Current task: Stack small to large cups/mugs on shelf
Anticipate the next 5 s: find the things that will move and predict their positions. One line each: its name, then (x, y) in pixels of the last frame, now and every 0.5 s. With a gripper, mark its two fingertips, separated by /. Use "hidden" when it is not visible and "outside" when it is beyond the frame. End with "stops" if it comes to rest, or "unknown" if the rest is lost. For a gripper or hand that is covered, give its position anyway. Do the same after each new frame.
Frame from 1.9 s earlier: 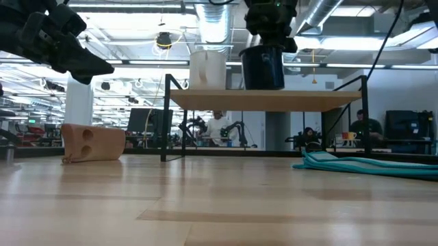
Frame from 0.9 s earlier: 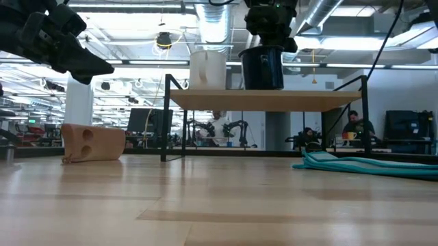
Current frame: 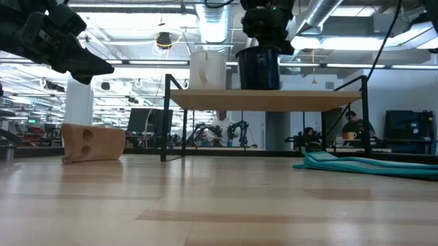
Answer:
robot's right gripper: (260, 70)/(262, 71) (261, 74)/(262, 75) (259, 73)/(264, 77) (259, 75)/(264, 78) (256, 74)/(261, 77) (257, 74)/(262, 77) (257, 74)/(262, 77) (257, 74)/(264, 78) (257, 64)/(265, 70) (261, 25)/(268, 33) outside

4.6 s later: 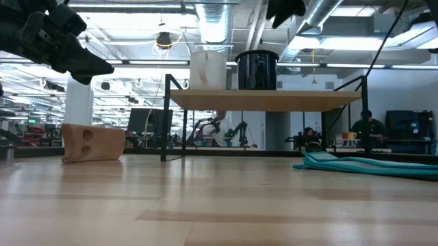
robot's left gripper: (113, 70)/(110, 68) (114, 71)/(111, 68) (114, 71)/(111, 69) (114, 71)/(111, 68) (114, 70)/(112, 68) (114, 70)/(112, 68) (115, 69)/(112, 67) (117, 65)/(115, 63) (120, 43)/(118, 40) (123, 32)/(121, 29) (128, 26)/(126, 24)
robot's right gripper: (267, 19)/(273, 29) outside outside outside/(325, 5) (342, 35)/(336, 49) (357, 27)/(348, 43) (351, 44)/(345, 58) (351, 45)/(345, 59) (351, 48)/(346, 61) (351, 50)/(346, 62) (344, 57)/(344, 66)

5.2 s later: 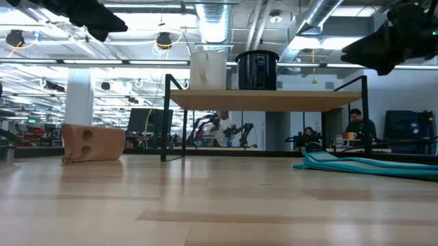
wooden cup with cord: (93, 143) (93, 143) (93, 143) (93, 143) (93, 143) (93, 143) (91, 143) (90, 143) (82, 139) (70, 133) (59, 132)
robot's left gripper: (127, 28)/(125, 25) (121, 43)/(119, 40) (120, 54)/(120, 51) (118, 80)/(118, 80) (113, 100)/(113, 101) (110, 107)/(109, 108) (107, 116)/(106, 116) (100, 136)/(98, 137) (97, 140)/(97, 141) (95, 141)/(95, 141) (93, 142)/(93, 142)
robot's right gripper: (342, 49)/(341, 58) (338, 55)/(341, 62) (338, 55)/(341, 62) (339, 61)/(341, 69) (339, 61)/(341, 69) (339, 58)/(340, 67) stops

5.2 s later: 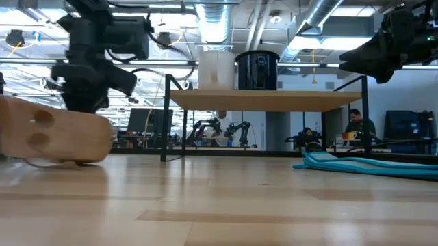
wooden cup with cord: (53, 131) (58, 113) (134, 81) (192, 94) (223, 92) (227, 124) (228, 142) (232, 145) (237, 144) stops
robot's left gripper: (83, 141)/(82, 140) (91, 129)/(90, 128) (152, 93)/(152, 92) (191, 99)/(192, 99) (208, 102)/(209, 102) (201, 139)/(201, 139) (211, 143)/(214, 142) (215, 143)/(221, 142) (227, 133)/(233, 131) (226, 133)/(234, 131) (240, 109)/(255, 103)
robot's right gripper: (340, 57)/(339, 67) (340, 57)/(340, 67) (342, 55)/(339, 65) (343, 54)/(339, 65) (348, 52)/(341, 65) (350, 50)/(342, 64) stops

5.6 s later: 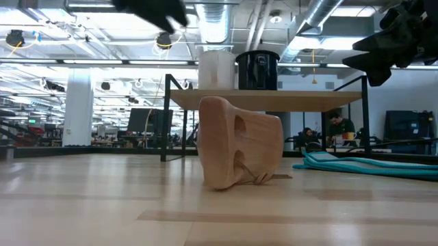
robot's left gripper: (177, 34)/(189, 28) (143, 44)/(138, 31) (123, 43)/(108, 29) (121, 38)/(101, 22) (112, 28)/(88, 11) (114, 35)/(93, 22) (114, 36)/(93, 23) (112, 44)/(91, 35) (110, 51)/(88, 42) (105, 64)/(82, 57) (104, 66)/(81, 59)
robot's right gripper: (353, 46)/(343, 62) (352, 40)/(342, 56) (352, 26)/(341, 42) (352, 22)/(341, 37) (352, 20)/(341, 36) (338, 43)/(331, 56) (327, 8)/(317, 24) outside/(290, 13) (266, 7)/(261, 31) (235, 43)/(234, 63) (247, 104)/(250, 116)

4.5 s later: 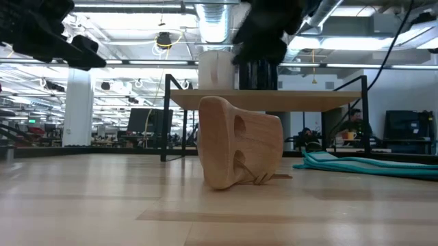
wooden cup with cord: (239, 143) (239, 143) (243, 137) (247, 131) (253, 121) (272, 85) (300, 34) (315, 36) (313, 49) (312, 56) (307, 69)
robot's left gripper: (105, 64)/(82, 57) (104, 66)/(81, 59) (103, 68)/(80, 61) (103, 70)/(80, 63) (103, 70)/(80, 63) (103, 70)/(79, 63) (102, 71)/(79, 64) (102, 71)/(80, 64) (104, 72)/(83, 66) (104, 75)/(85, 67) (105, 75)/(87, 68)
robot's right gripper: (235, 43)/(234, 63) (247, 104)/(250, 116) (238, 127)/(244, 134) (245, 137)/(247, 140) (249, 139)/(250, 140) (261, 102)/(261, 103) (284, 40)/(284, 41) (308, 39)/(308, 40) (303, 52)/(302, 53) (302, 58)/(301, 58) (296, 73)/(296, 73)

